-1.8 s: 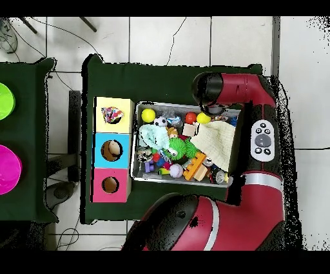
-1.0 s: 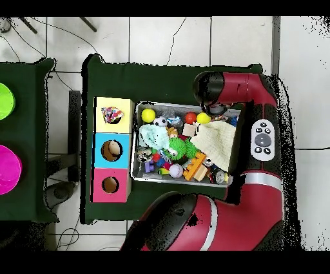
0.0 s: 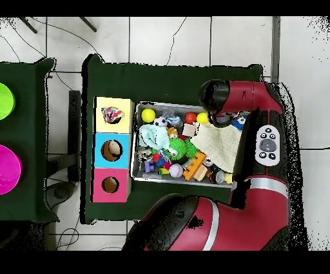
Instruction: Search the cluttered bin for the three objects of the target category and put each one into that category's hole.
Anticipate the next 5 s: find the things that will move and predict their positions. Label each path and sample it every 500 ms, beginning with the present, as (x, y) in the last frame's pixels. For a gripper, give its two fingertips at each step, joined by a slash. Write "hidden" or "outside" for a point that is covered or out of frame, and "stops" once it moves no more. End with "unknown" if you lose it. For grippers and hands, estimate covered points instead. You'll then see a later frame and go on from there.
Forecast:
gripper: (220, 123)/(230, 121) (222, 129)/(232, 128) (224, 129)/(234, 128) (218, 121)/(228, 120) (214, 117)/(225, 115) (211, 110)/(221, 108) (207, 113)/(216, 112) (207, 113)/(217, 111) (208, 114)/(217, 111) stops

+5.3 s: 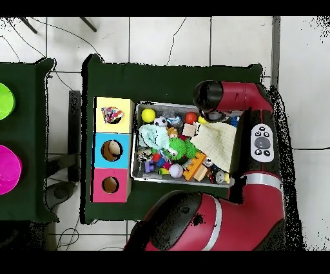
pink and black patterned cloth: (224, 120) (224, 120) (224, 120) (224, 120) (224, 120) (224, 120) hidden hidden hidden (215, 119) (214, 119)
gripper: (211, 114)/(220, 112) (211, 114)/(221, 112) (212, 114)/(221, 112) (212, 114)/(222, 112) (213, 114)/(222, 112) (224, 113)/(224, 113) (227, 115)/(227, 115) (227, 118)/(231, 117) (220, 119)/(229, 118) (214, 121)/(224, 121) (217, 119)/(217, 119)

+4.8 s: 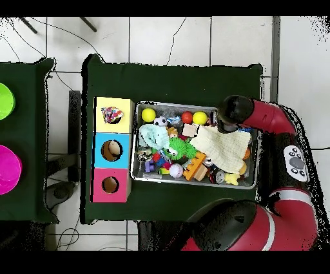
pink and black patterned cloth: (214, 119) (213, 119) (211, 120) (203, 125) (193, 127) hidden hidden hidden hidden hidden (113, 104)
gripper: (214, 121)/(222, 121) (216, 117)/(216, 117) (214, 117)/(214, 117) (210, 115)/(210, 115) (197, 111)/(197, 111) (177, 111)/(177, 111) (150, 120)/(150, 120) (132, 112)/(132, 112) (129, 110)/(129, 110) (128, 109)/(128, 109) (127, 104)/(127, 104)

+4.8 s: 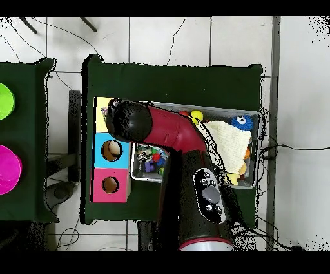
pink and black patterned cloth: (114, 105) (110, 102) (106, 101) (105, 103) hidden hidden hidden hidden hidden hidden hidden
gripper: (127, 105)/(127, 105) (123, 99)/(123, 99) (118, 94)/(118, 94) (115, 102)/(115, 102) (115, 104)/(115, 104) (117, 107)/(117, 107) stops

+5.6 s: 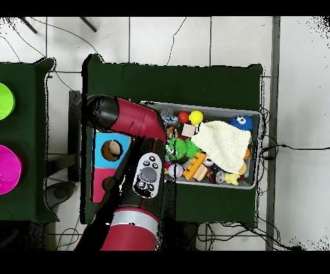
gripper: (118, 109)/(118, 109) (118, 109)/(118, 109) (118, 109)/(118, 109) (118, 109)/(118, 109) (118, 109)/(118, 109) (119, 116)/(119, 116) (117, 118)/(117, 118) (117, 118)/(117, 118) (117, 116)/(117, 116) (114, 111)/(121, 114) (114, 111)/(121, 114)

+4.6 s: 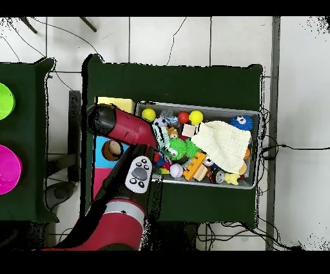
gripper: (113, 111)/(121, 114) (114, 111)/(121, 114) (116, 112)/(116, 112) (117, 112)/(117, 112) (119, 116)/(119, 116) (119, 116)/(119, 116) (114, 110)/(124, 115) (114, 111)/(124, 116) (113, 114)/(123, 119) (105, 120)/(116, 124) (102, 121)/(114, 125)

